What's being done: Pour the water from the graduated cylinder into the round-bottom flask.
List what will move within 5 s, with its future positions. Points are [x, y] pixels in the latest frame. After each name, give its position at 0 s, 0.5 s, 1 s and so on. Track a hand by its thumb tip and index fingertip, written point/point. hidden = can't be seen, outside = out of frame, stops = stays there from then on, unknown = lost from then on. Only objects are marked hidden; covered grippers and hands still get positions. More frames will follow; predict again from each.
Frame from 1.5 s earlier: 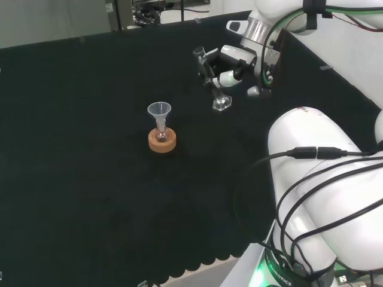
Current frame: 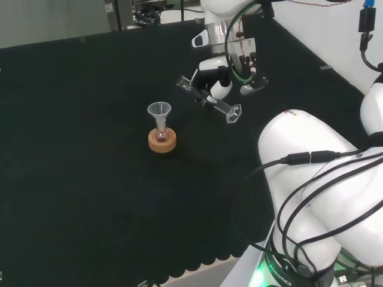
clear graduated cylinder: [208, 98] [207, 100] [203, 102] [205, 103] [204, 105] [201, 106] [200, 105] [201, 103] stops
robot hand: [205, 104]/[195, 94] [204, 107]/[192, 96] [202, 111]/[190, 100] [204, 111]/[190, 102] [204, 112]/[190, 103] [201, 113]/[186, 104] [200, 112]/[185, 104] [200, 111]/[185, 103] stops

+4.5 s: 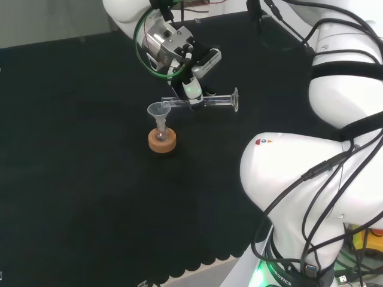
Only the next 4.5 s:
clear graduated cylinder: [200, 101] [200, 101] [200, 101] [200, 100] [199, 100] [198, 99] [198, 99] [198, 97] [201, 93] [203, 91]
robot hand: [199, 109]/[184, 102] [199, 108]/[184, 102] [199, 108]/[184, 102] [198, 107]/[183, 101] [197, 107]/[183, 101] [197, 107]/[182, 100] [196, 106]/[182, 99] [196, 104]/[183, 95] [199, 101]/[186, 89] [202, 99]/[189, 86]

